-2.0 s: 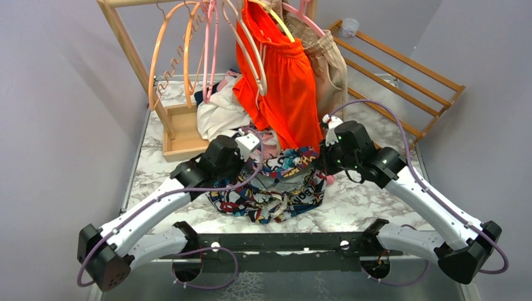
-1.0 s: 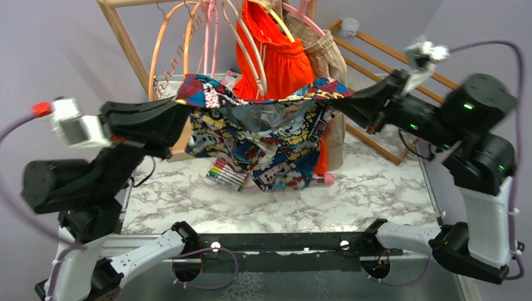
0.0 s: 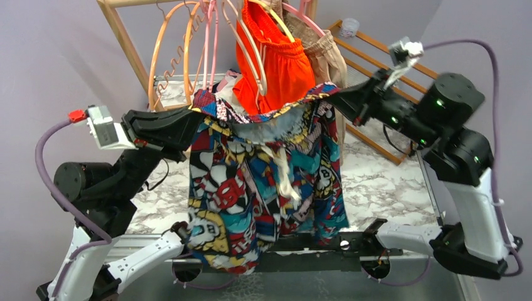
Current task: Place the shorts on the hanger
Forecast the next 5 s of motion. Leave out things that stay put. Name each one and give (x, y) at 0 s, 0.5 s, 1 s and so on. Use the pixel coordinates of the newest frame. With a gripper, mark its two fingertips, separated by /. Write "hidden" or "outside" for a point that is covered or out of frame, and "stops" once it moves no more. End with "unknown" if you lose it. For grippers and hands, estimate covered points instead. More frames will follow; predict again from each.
colorful comic-print shorts: (264, 179) (295, 127) (279, 165) (267, 194) (270, 189) (273, 184) (274, 178) (273, 194) (274, 199) stops
robot's left gripper: (202, 101)/(202, 101) (165, 111)/(165, 112) (188, 111)/(188, 112) (227, 129)/(227, 129) (227, 138)/(228, 138) (225, 149)/(225, 149) (218, 145)/(219, 145) (235, 155)/(236, 155) (236, 172)/(236, 172) (232, 178)/(238, 177) (228, 180)/(241, 177)
robot's right gripper: (329, 94)/(329, 94) (420, 113)/(420, 113) (347, 107)/(347, 106) (323, 128)/(323, 128) (319, 142)/(319, 142) (317, 152)/(318, 152) (333, 132)/(333, 132) (314, 161)/(315, 161) (317, 177)/(318, 177) (312, 179)/(318, 179) (310, 180)/(319, 179)

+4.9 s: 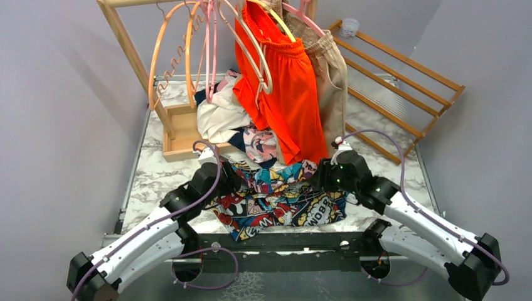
beige plastic hanger: (250, 44) (250, 44) (250, 44) (250, 44) (250, 44) (250, 43) (243, 41) (237, 40) (236, 40) (239, 39) (242, 39)
robot's left gripper: (229, 180)/(241, 178) (217, 170)/(240, 167) (216, 156)/(241, 161) (223, 157)/(246, 165) stops
robot's right gripper: (309, 179)/(318, 179) (310, 177)/(323, 175) (301, 121)/(313, 113) (271, 70)/(285, 63) (258, 64)/(272, 58) (255, 63)/(265, 59) (258, 61)/(261, 60) (258, 60)/(259, 60) (259, 59)/(260, 59) (260, 57)/(261, 56) (263, 59)/(264, 59)

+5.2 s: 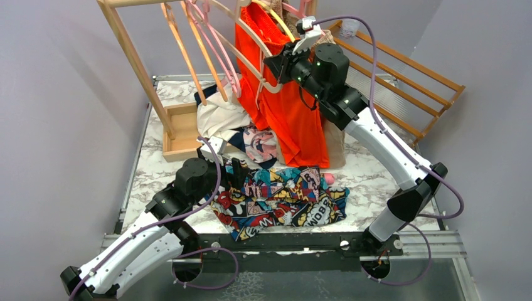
beige plastic hanger: (243, 40) (246, 44) (250, 49) (256, 59) (272, 74) (298, 119) (283, 165) (277, 183) (273, 194) stops
robot's left gripper: (226, 160)/(248, 168) (226, 160)/(248, 168) (225, 159)/(248, 168) (225, 159)/(248, 167) (221, 157)/(244, 165) (214, 152)/(237, 161) (212, 133)/(235, 152) (236, 151)/(248, 185) (247, 165)/(251, 197) (250, 174)/(254, 198) (252, 188)/(252, 189)
robot's right gripper: (265, 60)/(266, 60) (268, 64)/(269, 64) (273, 69)/(274, 69) (284, 81)/(285, 80) (304, 96)/(305, 95) (330, 135)/(332, 134) (331, 173)/(332, 172) (324, 198)/(324, 196) (326, 197)/(326, 195) (326, 195)/(326, 193) (324, 197)/(324, 186)

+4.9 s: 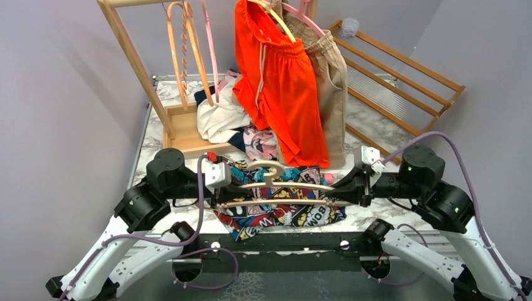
beige plastic hanger: (274, 193) (277, 184) (282, 185) (287, 183) stops
robot's left gripper: (252, 188)/(252, 189) (256, 184)/(256, 185) (261, 186)/(261, 187) (267, 184)/(267, 185) (269, 180)/(269, 181) (269, 179)/(269, 181) (268, 175)/(268, 182) (269, 174)/(269, 181) (269, 178)/(269, 179) stops
robot's right gripper: (324, 192)/(324, 191) (319, 193)/(320, 169) (299, 185)/(297, 164) (287, 182)/(285, 168) (285, 179)/(284, 171) (282, 173)/(282, 172) (286, 177)/(286, 176) (284, 177)/(284, 176) (288, 184)/(287, 172) (288, 182)/(288, 166) (288, 179)/(287, 171)

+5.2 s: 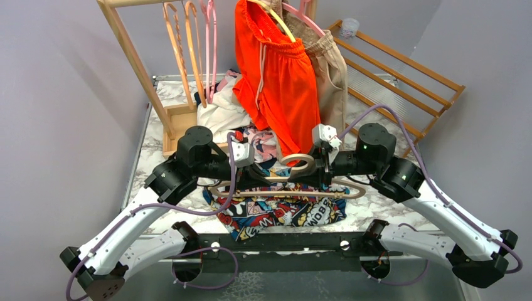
beige plastic hanger: (288, 185) (289, 185) (303, 182) (316, 183) (322, 188) (315, 201) (313, 202) (313, 196) (314, 190) (314, 184) (314, 184)
robot's left gripper: (271, 181)/(271, 182) (272, 181)/(272, 182) (254, 151)/(264, 180) (225, 160)/(248, 168) (225, 163)/(250, 169) (207, 159)/(234, 159) (208, 161)/(235, 161) (211, 165)/(237, 165) (221, 167)/(245, 171) (229, 167)/(250, 175) (239, 167)/(252, 181)
robot's right gripper: (288, 179)/(288, 172) (288, 178)/(288, 177) (297, 166)/(298, 165) (318, 167)/(318, 167) (316, 173)/(317, 173) (301, 188)/(301, 188) (297, 189)/(297, 189) (304, 177)/(304, 176) (307, 165)/(307, 164) stops

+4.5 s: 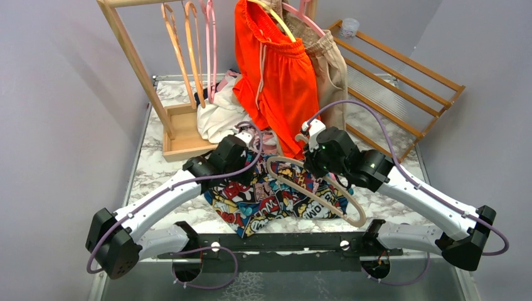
beige plastic hanger: (314, 184) (314, 184) (314, 184) (315, 184) (318, 185) (323, 185) (321, 185) (316, 185) (311, 184) (306, 182) (300, 180)
robot's left gripper: (229, 167)/(250, 175) (239, 168)/(252, 181) (239, 170)/(250, 183) (241, 169)/(251, 180) (245, 172)/(246, 174) (250, 157)/(250, 157) (249, 164)/(249, 164) (248, 161)/(249, 161) (249, 160)/(249, 160) (251, 156)/(251, 156) (253, 155)/(253, 156)
robot's right gripper: (307, 164)/(307, 163) (306, 163)/(307, 163) (304, 164)/(305, 164) (305, 165)/(305, 164) (306, 165)/(307, 165) (314, 172)/(314, 171) (312, 176)/(313, 175) (309, 174)/(310, 173) (304, 174)/(304, 173) (295, 172)/(296, 171) (283, 167)/(284, 167)

